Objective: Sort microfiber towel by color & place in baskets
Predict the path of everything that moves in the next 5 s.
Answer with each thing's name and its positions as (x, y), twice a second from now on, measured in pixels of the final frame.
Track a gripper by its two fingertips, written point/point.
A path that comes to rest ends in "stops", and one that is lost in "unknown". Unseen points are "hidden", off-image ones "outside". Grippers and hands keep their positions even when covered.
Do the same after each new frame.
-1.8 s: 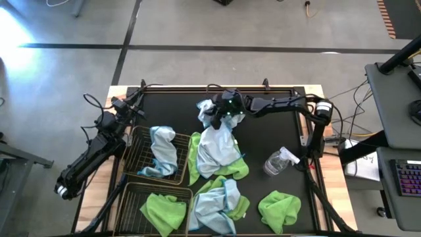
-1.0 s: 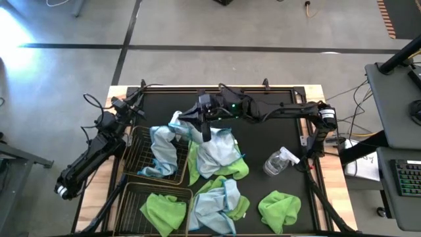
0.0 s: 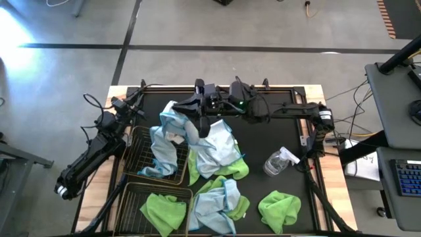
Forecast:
light blue microfiber towel: (179, 125) (166, 137) (156, 145) (162, 153) (163, 155) (164, 160) (164, 164) stops
right gripper: (172, 105)/(172, 108) (153, 113)/(154, 116) (147, 122)/(148, 124) (164, 145)/(165, 148) (167, 150)/(169, 153) (172, 152)/(176, 158) (180, 151)/(186, 161) (192, 148)/(197, 159) (205, 145)/(209, 158) (205, 145)/(209, 158) (206, 137)/(208, 149)

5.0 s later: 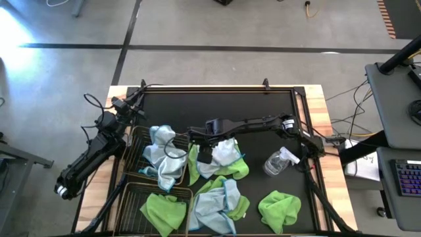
pale blue microfiber towel: (217, 151) (217, 153) (219, 155) (219, 156) (219, 156) (219, 156) (215, 155) (194, 150) (179, 147) (178, 151) (176, 155)
right gripper: (206, 137)/(208, 149) (210, 140)/(211, 149) (212, 145)/(213, 149) (213, 147)/(214, 149) (214, 147)/(214, 149) (214, 147)/(214, 149) (206, 142)/(207, 145) (185, 135)/(186, 138) (171, 134)/(171, 136) (171, 142)/(172, 144) (172, 150)/(173, 152)

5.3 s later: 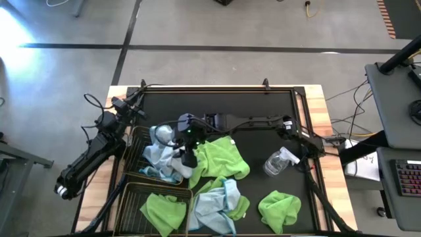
green microfiber towel: (216, 159) (216, 159) (216, 159) (216, 159) (216, 159) (216, 159) (215, 160) (212, 161) (203, 158) (190, 155) (174, 165)
right gripper: (172, 155)/(174, 157) (174, 147)/(178, 159) (196, 144)/(200, 156) (211, 149)/(214, 161) (216, 152)/(220, 164) (218, 156)/(220, 162) (216, 156)/(218, 159) (213, 154)/(214, 157) (196, 150)/(197, 152) (180, 149)/(182, 152) (171, 160)/(172, 163)

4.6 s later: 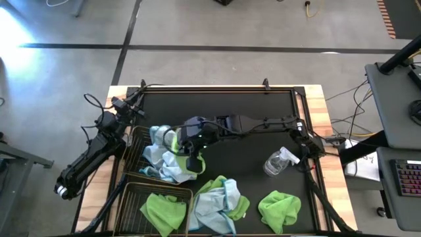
green microfiber towel: (187, 154) (170, 167) (167, 197) (168, 204) (167, 207) (169, 212) stops
right gripper: (178, 149)/(179, 152) (169, 163)/(170, 166) (170, 187)/(172, 190) (169, 198)/(171, 200) (169, 202)/(171, 204) (169, 206)/(171, 208) (167, 203)/(170, 211) (176, 205)/(184, 217) (205, 194)/(211, 206) (211, 193)/(217, 204) (212, 194)/(217, 202)

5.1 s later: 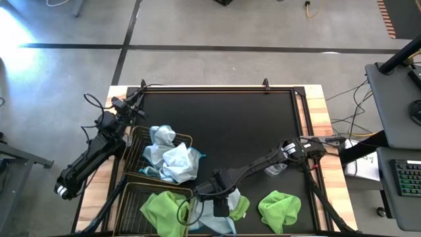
light blue microfiber towel: (215, 207) (214, 209) (211, 207) (201, 190) (178, 160) (173, 154) (169, 160) (170, 162) (168, 162) stops
right gripper: (212, 194)/(217, 202) (212, 197)/(214, 200) (203, 193)/(205, 196) (186, 175)/(187, 177) (164, 146)/(164, 148) (157, 136)/(157, 139) (153, 149)/(154, 153) (159, 150)/(162, 161) (172, 157)/(175, 169) (189, 167)/(193, 180) (203, 177)/(209, 189)

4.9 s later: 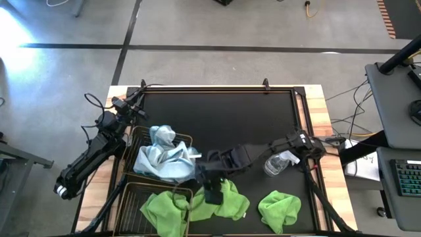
green microfiber towel: (220, 199) (220, 199) (220, 199) (220, 199) (220, 199) (220, 199) (220, 199) (220, 199) (220, 199) (214, 198) (198, 195)
right gripper: (202, 176)/(207, 188) (208, 183)/(216, 193) (215, 190)/(224, 198) (214, 186)/(225, 194) (212, 181)/(221, 190) (212, 180)/(221, 190) (215, 182)/(220, 189) (216, 184)/(219, 188) (216, 184)/(219, 187) (209, 185)/(211, 188) (191, 182)/(193, 185)

